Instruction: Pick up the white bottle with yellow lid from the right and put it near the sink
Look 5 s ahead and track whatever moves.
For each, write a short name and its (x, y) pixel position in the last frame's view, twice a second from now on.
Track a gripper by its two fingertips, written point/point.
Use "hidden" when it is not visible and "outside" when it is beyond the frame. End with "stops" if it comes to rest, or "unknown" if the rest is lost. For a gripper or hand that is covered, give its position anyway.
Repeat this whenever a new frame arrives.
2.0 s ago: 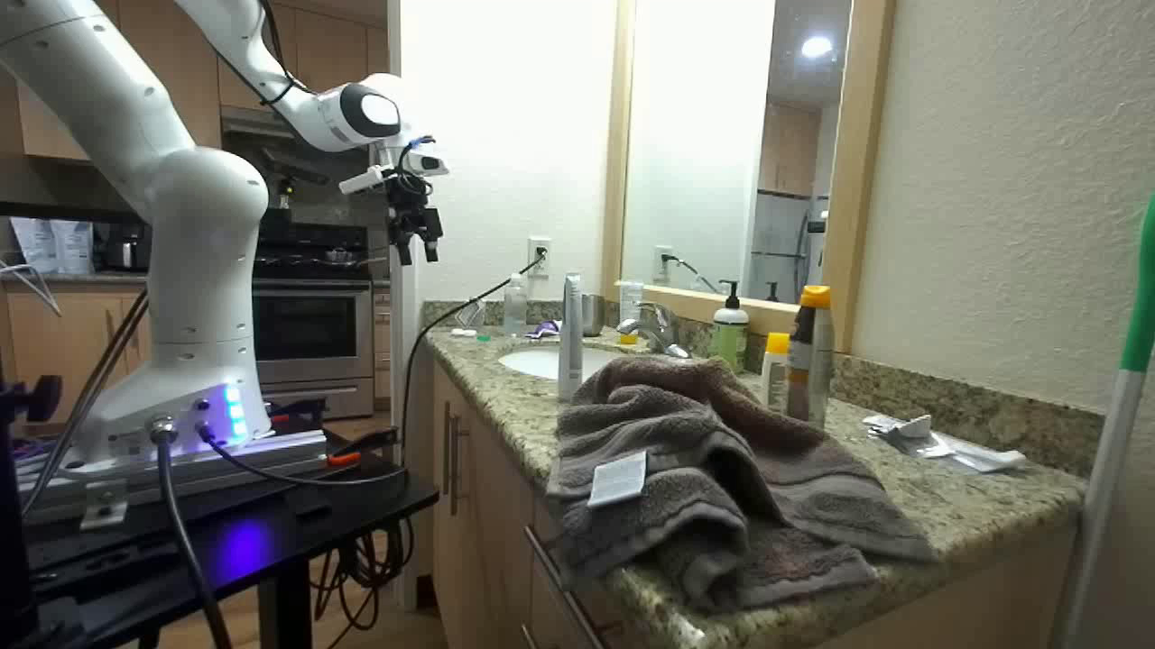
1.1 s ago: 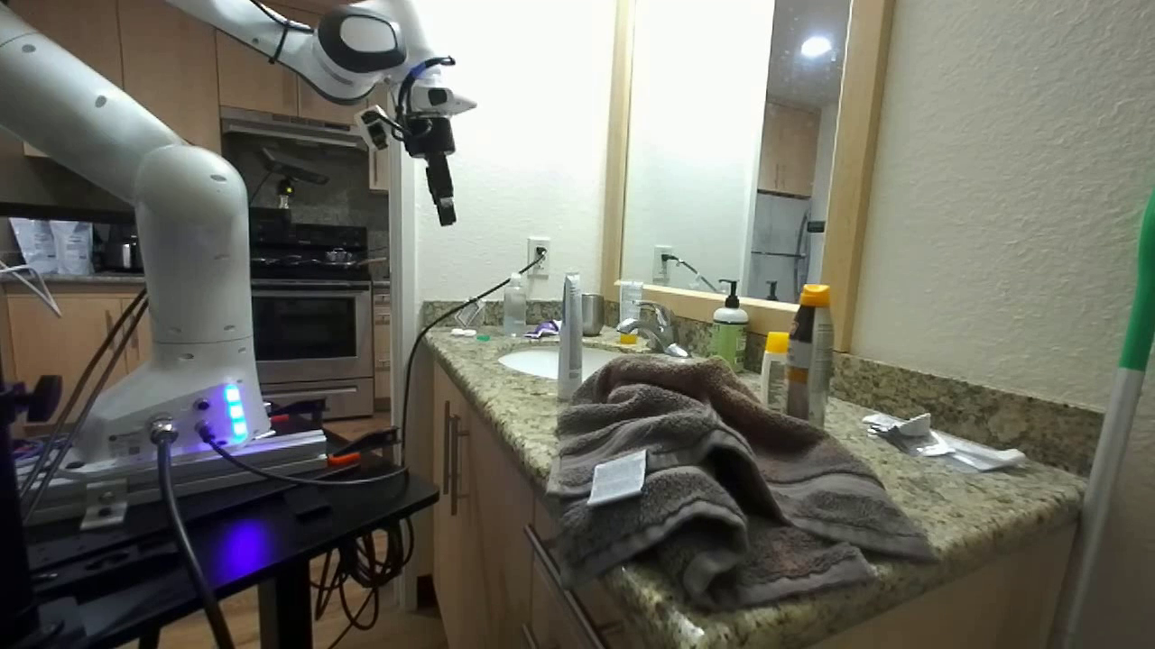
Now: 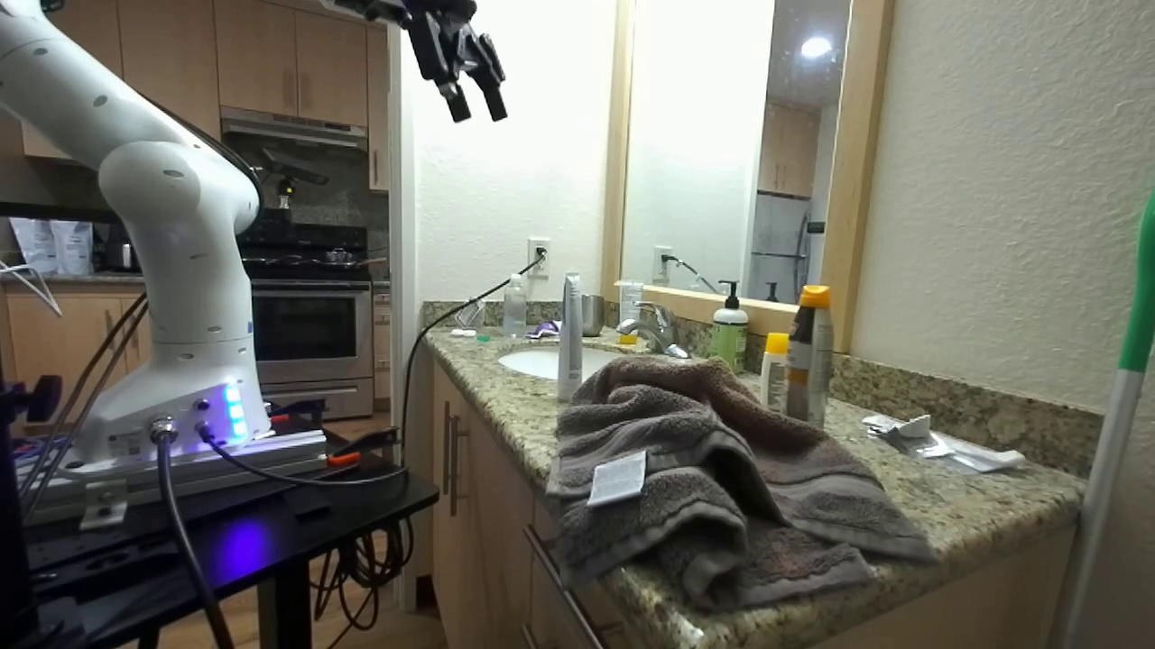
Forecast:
gripper: (468, 117)/(501, 118) (472, 83)/(511, 85) (503, 99)/(546, 104) (530, 103)/(577, 113) (544, 135)/(593, 145) (668, 215)/(715, 217) (697, 228)/(744, 226) (727, 258)/(776, 252) (745, 277)/(789, 272) (744, 292)/(788, 287) (762, 322)/(806, 315)

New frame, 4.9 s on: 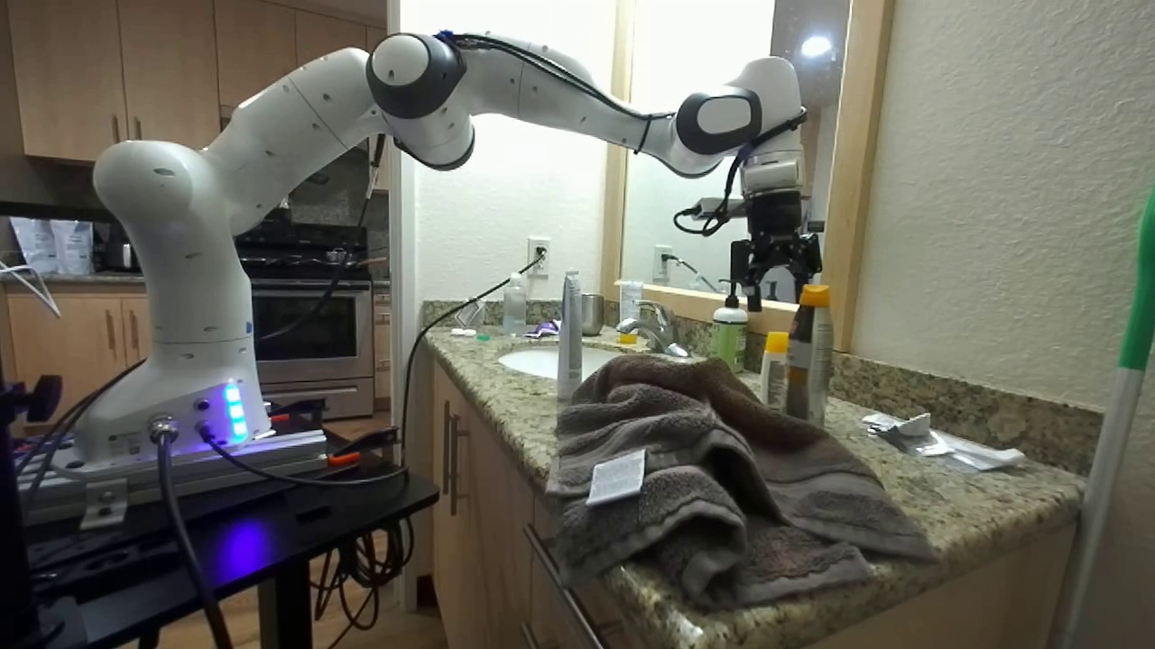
white bottle with yellow lid: (774, 371) (774, 371) (774, 371) (774, 371) (774, 371) (774, 371) (774, 371) (774, 371) (776, 371) (773, 367) (750, 347)
gripper: (758, 313)/(801, 306) (758, 342)/(792, 337) (755, 343)/(788, 338) (755, 346)/(782, 340) (763, 349)/(773, 341) (765, 351)/(774, 343) (775, 351)/(783, 344) (767, 363)/(775, 355) (776, 365)/(779, 362) (775, 361)/(778, 358) (753, 335)/(756, 333)

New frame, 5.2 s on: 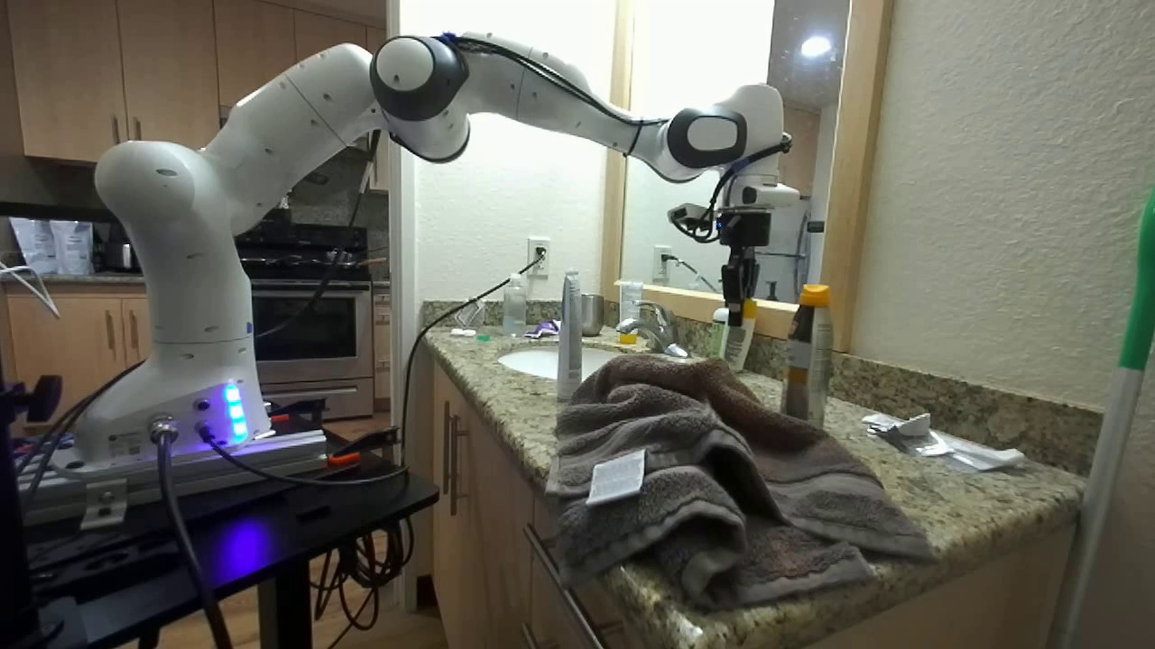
white bottle with yellow lid: (738, 337) (691, 316) (644, 296) (629, 287) (624, 287) (610, 295) (597, 302) (585, 306) (545, 325) (510, 339) (521, 347)
gripper: (737, 328)/(740, 326) (698, 293)/(703, 291) (640, 285)/(645, 285) (625, 278)/(632, 277) (620, 281)/(626, 282) (596, 294)/(603, 296) (590, 297)/(598, 296) (585, 296)/(593, 295) (537, 319)/(547, 319) (501, 330)/(513, 331) (514, 339)/(528, 337)

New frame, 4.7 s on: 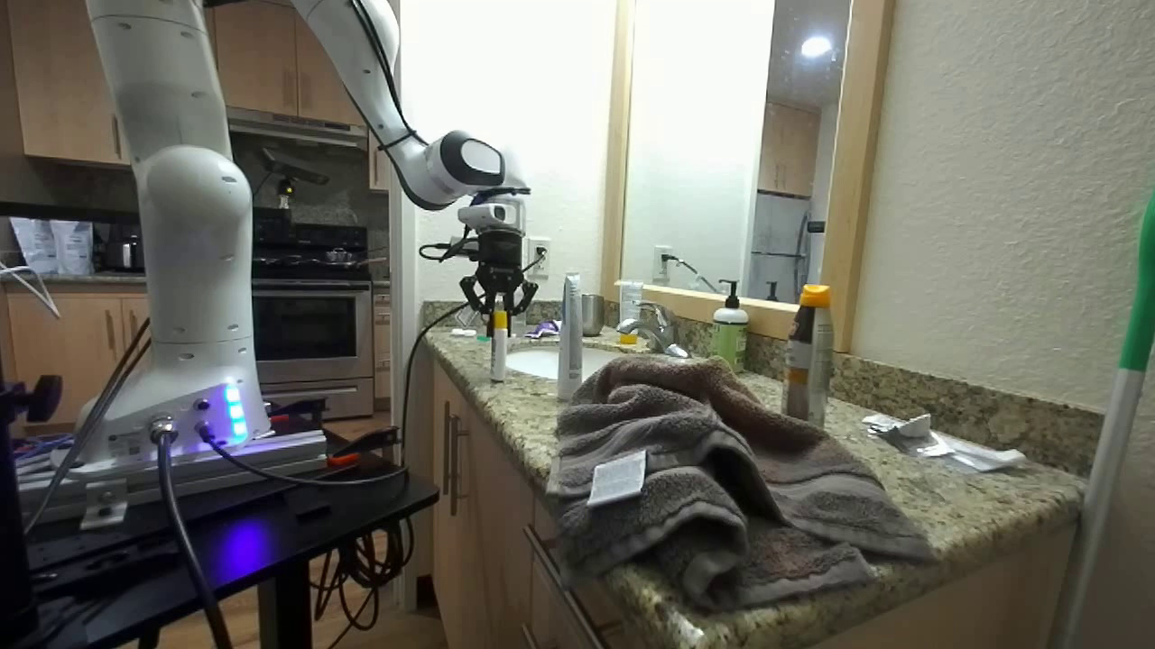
white bottle with yellow lid: (498, 346) (538, 347) (534, 341) (516, 332) (506, 341) (504, 346) (515, 345) (518, 344) (513, 345) stops
gripper: (494, 336)/(507, 337) (531, 340)/(544, 336) (527, 335)/(540, 332) (509, 322)/(523, 322) (497, 329)/(511, 330) (498, 336)/(512, 337) (510, 336)/(523, 336) (512, 336)/(526, 335) (506, 337)/(520, 336) (487, 343)/(517, 343) (478, 339)/(529, 338)

